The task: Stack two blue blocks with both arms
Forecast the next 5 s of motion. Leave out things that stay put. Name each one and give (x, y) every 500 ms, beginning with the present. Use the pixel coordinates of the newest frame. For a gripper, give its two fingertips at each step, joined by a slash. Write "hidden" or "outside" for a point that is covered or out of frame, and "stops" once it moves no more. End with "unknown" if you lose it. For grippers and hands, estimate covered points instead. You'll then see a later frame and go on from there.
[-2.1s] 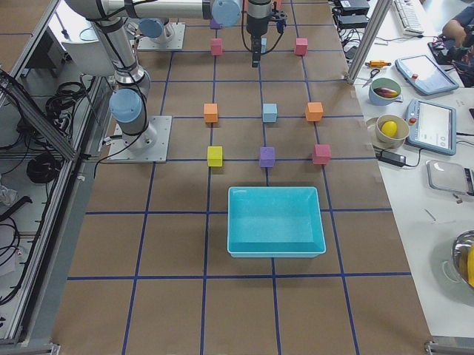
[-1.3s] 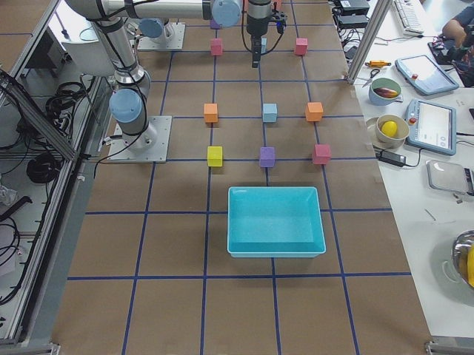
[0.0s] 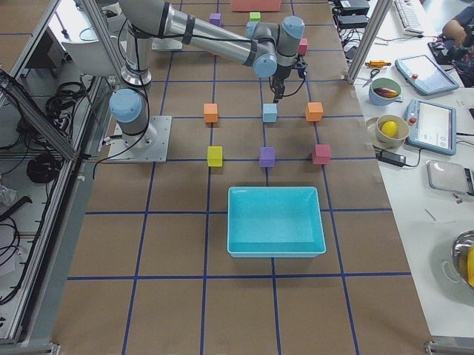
light blue block: (270, 112) (270, 112) (270, 112) (272, 110) (276, 106) (279, 101) (284, 88) (286, 77) (283, 76) stops
left gripper: (276, 103)/(275, 94) (273, 108)/(272, 100) (270, 114)/(270, 105) (271, 115)/(271, 106) (276, 110)/(275, 102) (280, 106)/(279, 97) (284, 92)/(284, 85) (287, 80)/(286, 73) (284, 80)/(283, 73) (285, 79)/(284, 71) (287, 76)/(287, 69)
right gripper: outside outside outside outside outside outside outside outside (260, 26)/(260, 19) (260, 31)/(260, 24) (260, 39)/(260, 33)

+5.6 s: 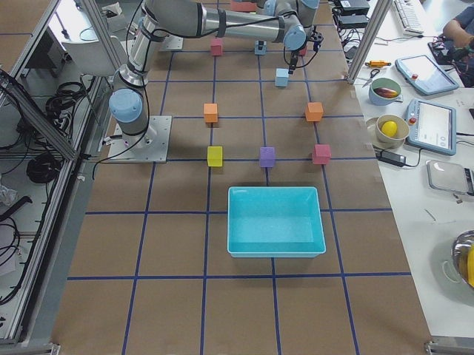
light blue block: (260, 46) (268, 50) (276, 55) (283, 59) (284, 64) stops
left gripper: (290, 74)/(290, 66) (283, 72)/(283, 64) (275, 69)/(275, 62) (267, 67)/(267, 60) (257, 67)/(257, 59) (254, 67)/(254, 60) (251, 67)/(252, 60) stops
right gripper: (260, 49)/(260, 42) (268, 53)/(268, 46) (276, 57)/(276, 51) (283, 62)/(283, 55) (284, 66)/(284, 59) (284, 69)/(284, 62) (284, 71)/(284, 63) outside outside outside outside

